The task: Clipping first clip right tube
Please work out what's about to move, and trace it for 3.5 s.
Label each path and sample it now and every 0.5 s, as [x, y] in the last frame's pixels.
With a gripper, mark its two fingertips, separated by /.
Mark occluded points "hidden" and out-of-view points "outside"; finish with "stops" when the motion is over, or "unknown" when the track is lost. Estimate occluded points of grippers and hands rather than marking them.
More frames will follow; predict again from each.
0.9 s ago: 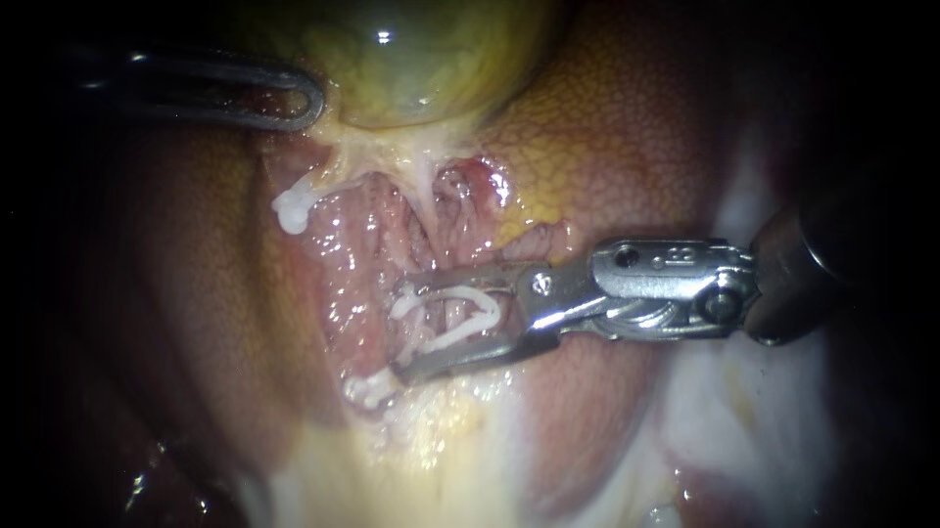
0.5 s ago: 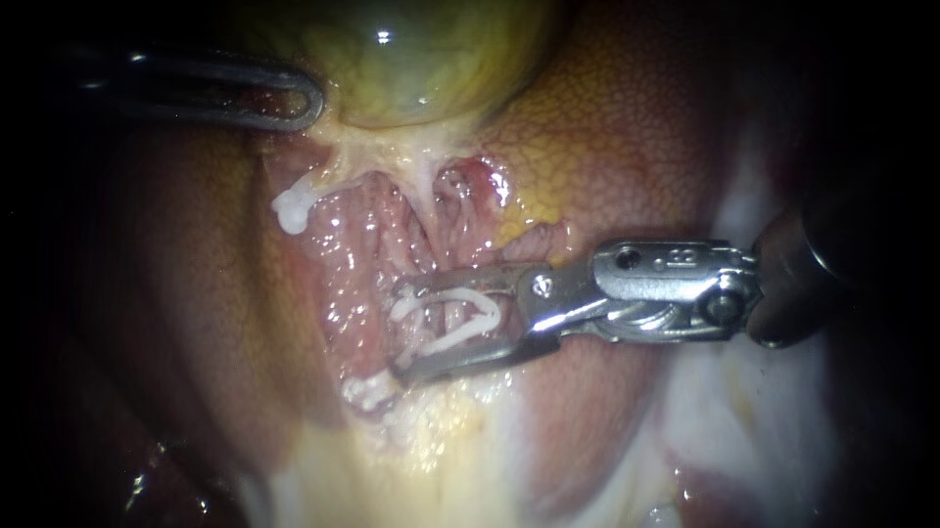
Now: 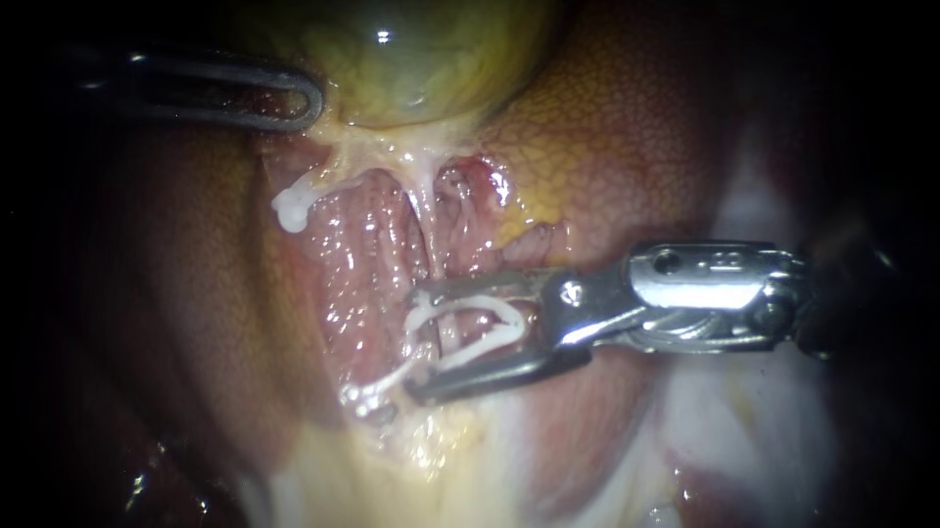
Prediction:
white surgical clip: [468, 329] [524, 318] [508, 308] [467, 324] [455, 351] [445, 367] [438, 367] [430, 367]
right gripper: [414, 293]/[411, 393] [467, 286]/[473, 384] [457, 277]/[458, 364] [416, 298]/[420, 378] [395, 323]/[409, 413] [380, 345]/[396, 427] [371, 360]/[381, 410] [361, 375]/[366, 393]

